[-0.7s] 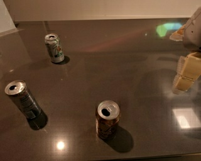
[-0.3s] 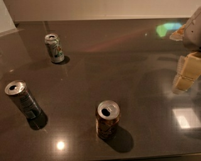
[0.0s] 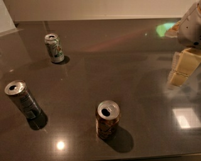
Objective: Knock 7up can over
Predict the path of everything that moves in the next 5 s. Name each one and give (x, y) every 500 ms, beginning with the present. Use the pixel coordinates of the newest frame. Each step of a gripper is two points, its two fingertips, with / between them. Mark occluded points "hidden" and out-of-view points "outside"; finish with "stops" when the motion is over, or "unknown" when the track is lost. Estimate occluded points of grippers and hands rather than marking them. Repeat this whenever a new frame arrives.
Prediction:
robot gripper: (171, 87)/(166, 35) (152, 80)/(148, 32) (132, 74)/(130, 32) (112, 69)/(113, 33) (96, 66)/(100, 33) (83, 64)/(90, 34) (73, 63)/(82, 34) (63, 63)/(74, 35) (55, 63)/(68, 36) (48, 61)/(61, 37) (47, 55)/(57, 40)

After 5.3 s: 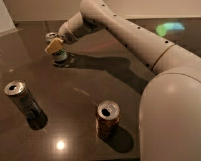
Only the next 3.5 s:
white and green 7up can: (56, 47) (63, 46) (75, 47) (86, 51) (94, 57) (100, 61) (99, 62) (97, 63)
robot gripper: (46, 51)/(55, 41) (53, 49)/(60, 41) (66, 51)/(71, 43) (79, 56)/(83, 47) (88, 63)/(91, 54) (95, 69)/(96, 58) (97, 74)/(98, 57) (98, 78)/(99, 55)

